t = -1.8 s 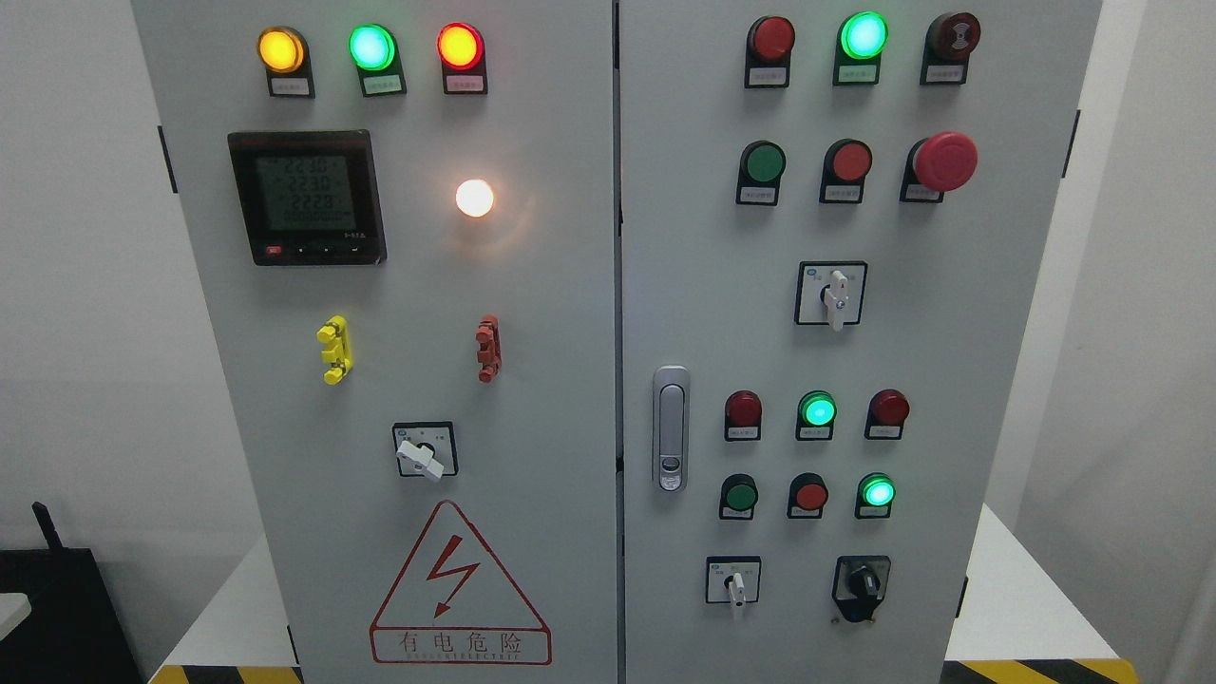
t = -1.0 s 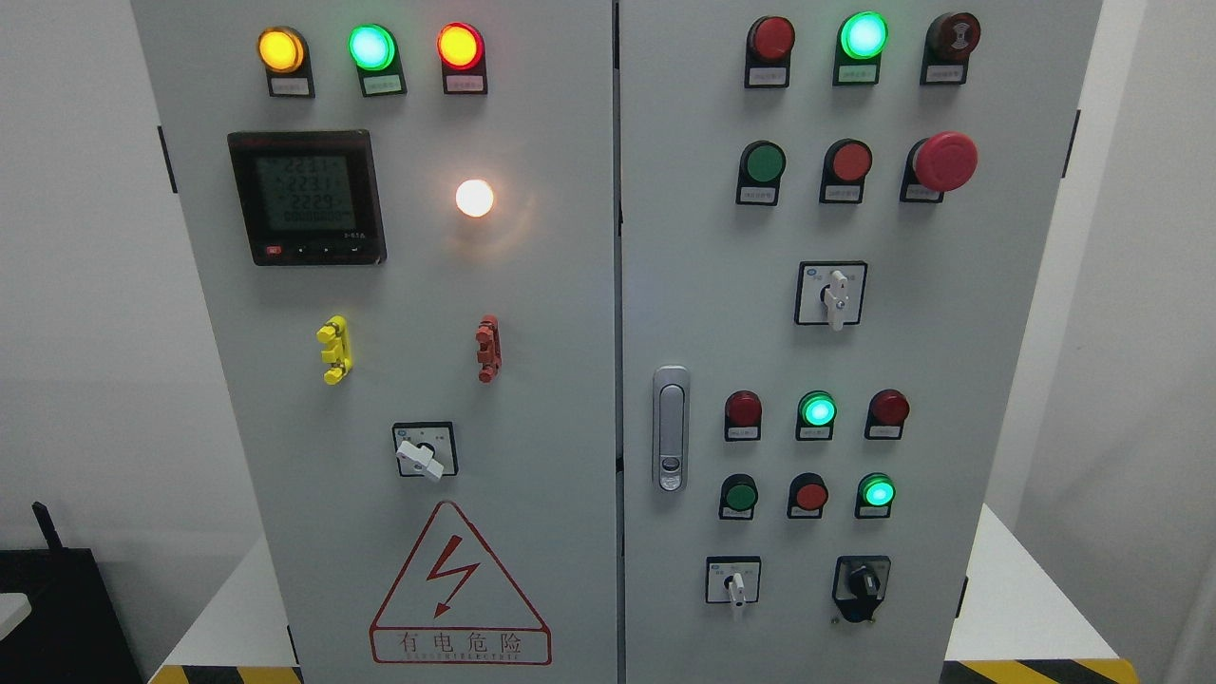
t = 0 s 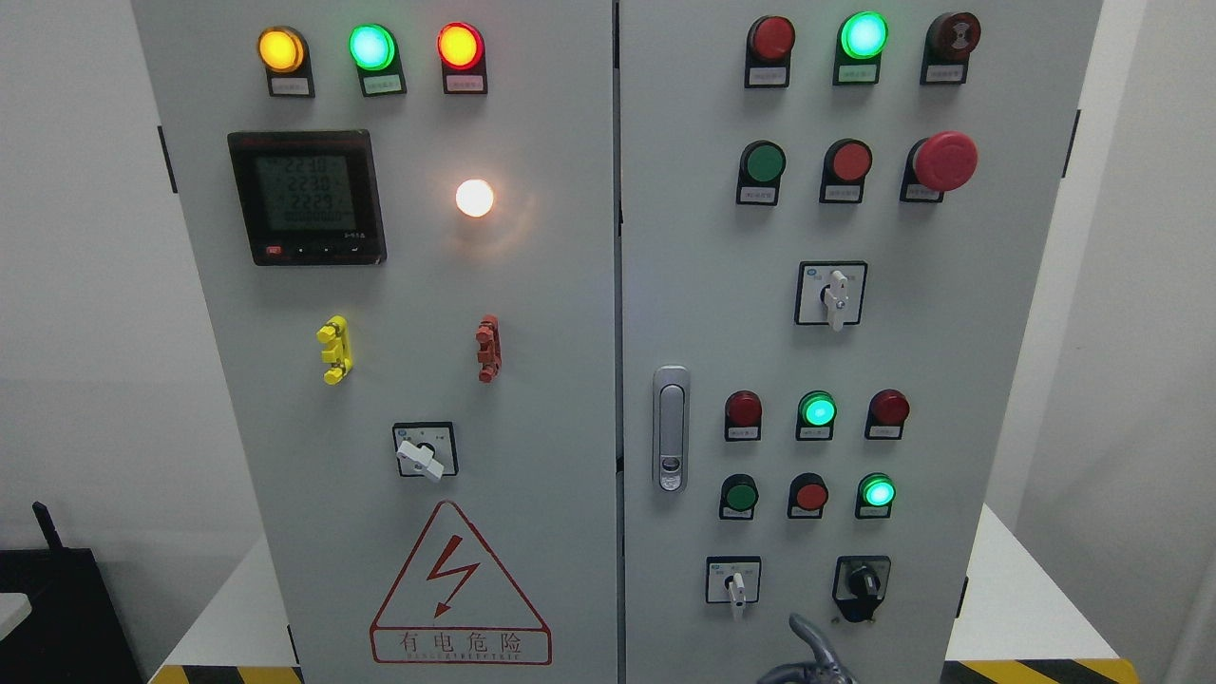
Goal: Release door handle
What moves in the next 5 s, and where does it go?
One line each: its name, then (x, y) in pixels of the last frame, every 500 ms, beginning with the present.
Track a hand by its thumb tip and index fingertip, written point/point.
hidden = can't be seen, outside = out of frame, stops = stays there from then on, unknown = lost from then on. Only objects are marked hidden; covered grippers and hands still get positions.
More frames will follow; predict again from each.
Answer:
grey robot hand: (751, 682)/(794, 618) (677, 646)/(726, 532) (634, 622)/(674, 510) (622, 599)/(660, 493) (624, 587)/(664, 483) stops

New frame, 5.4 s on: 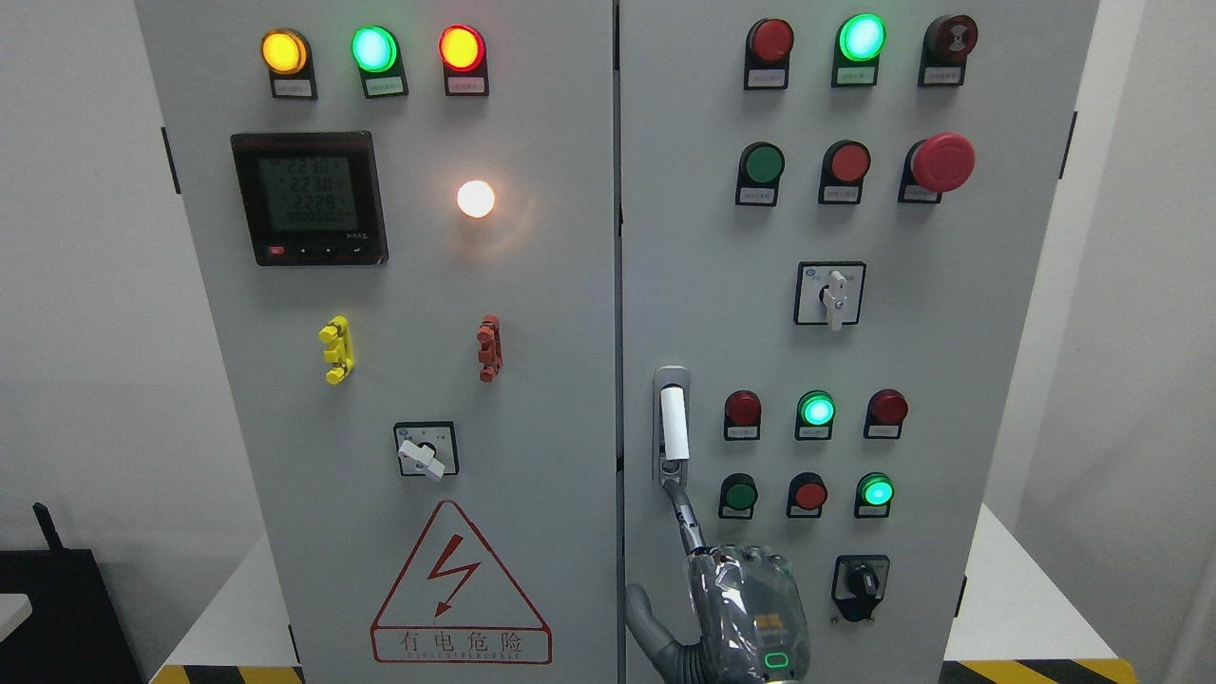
grey robot hand: (633, 587)/(669, 479) (635, 582)/(671, 478) (638, 576)/(678, 473) (637, 572)/(680, 470) (641, 571)/(676, 496) (634, 567)/(676, 538) (628, 531)/(678, 533) (634, 493)/(682, 504) (642, 468)/(688, 483) (648, 460)/(693, 479) (653, 457)/(699, 479)

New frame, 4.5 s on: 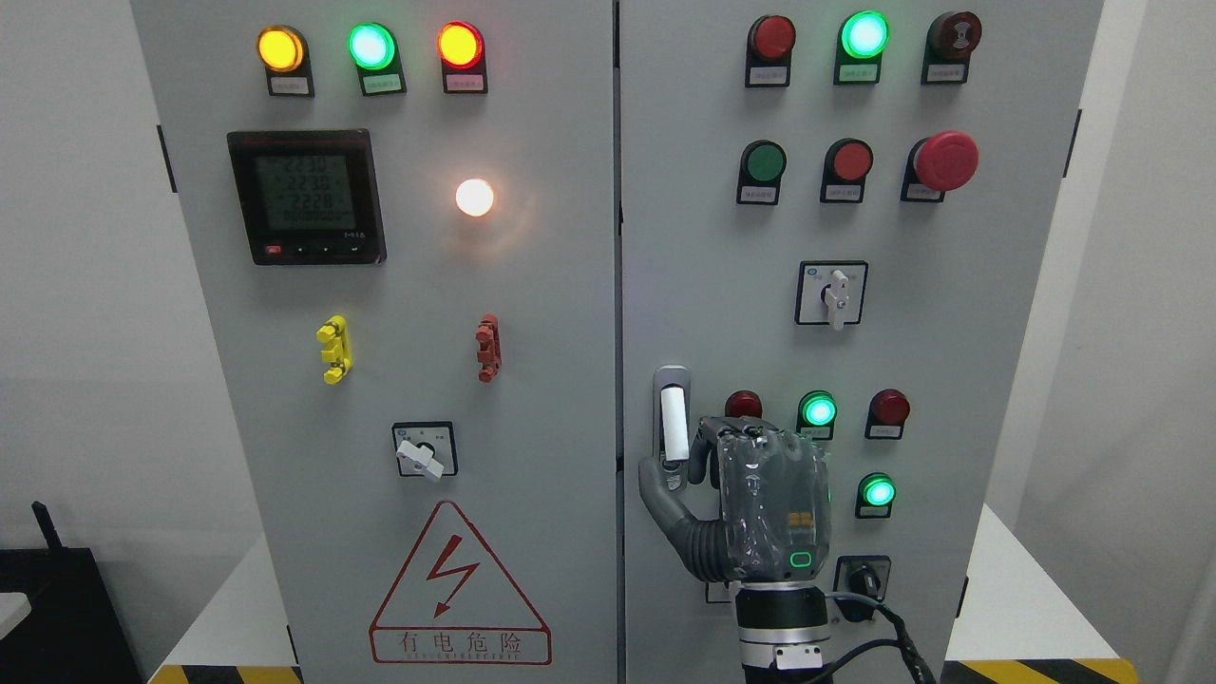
grey robot hand: (648, 460)/(693, 479) (653, 457)/(699, 479) (658, 454)/(705, 479) (663, 452)/(711, 479) (667, 452)/(717, 479) (671, 451)/(722, 478) (676, 448)/(727, 477) (681, 446)/(730, 477) (687, 444)/(734, 477) (694, 441)/(741, 476) (701, 438)/(748, 474)

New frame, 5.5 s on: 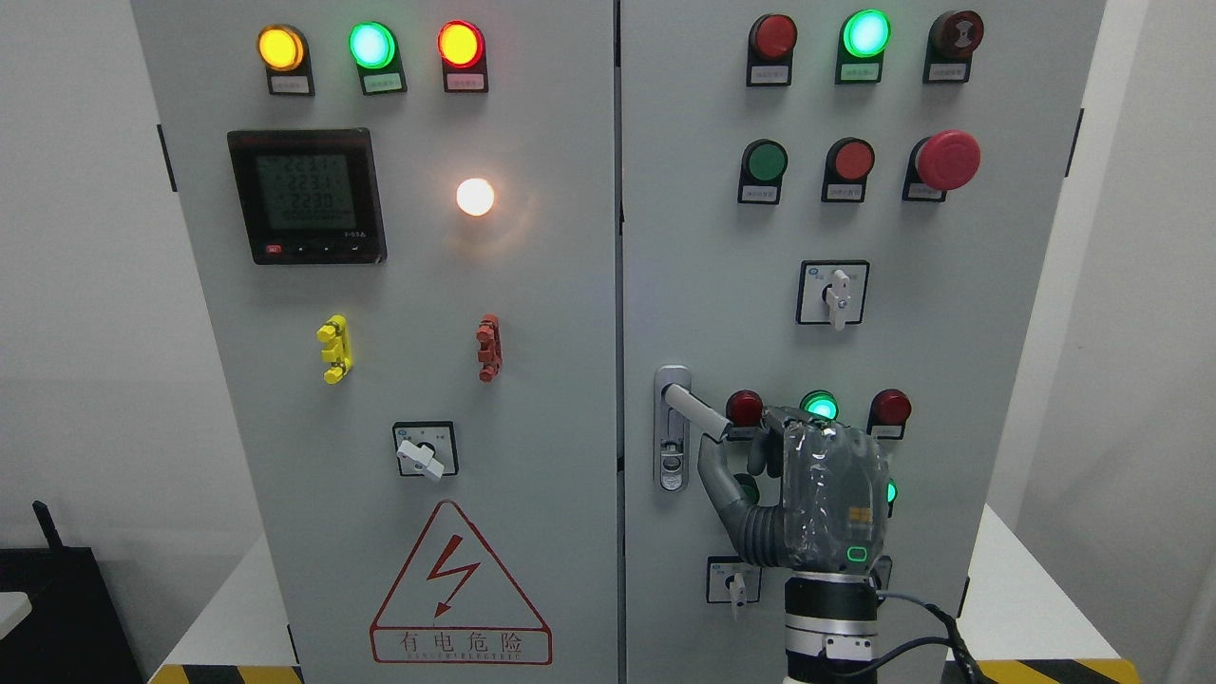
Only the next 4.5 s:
grey robot hand: (709, 435)/(754, 471) (712, 430)/(756, 468) (712, 428)/(755, 464) (712, 424)/(753, 462) (712, 422)/(752, 460) (715, 439)/(756, 479) (730, 471)/(766, 496) (772, 521)/(799, 487) (818, 551)/(851, 460) (852, 552)/(901, 440)

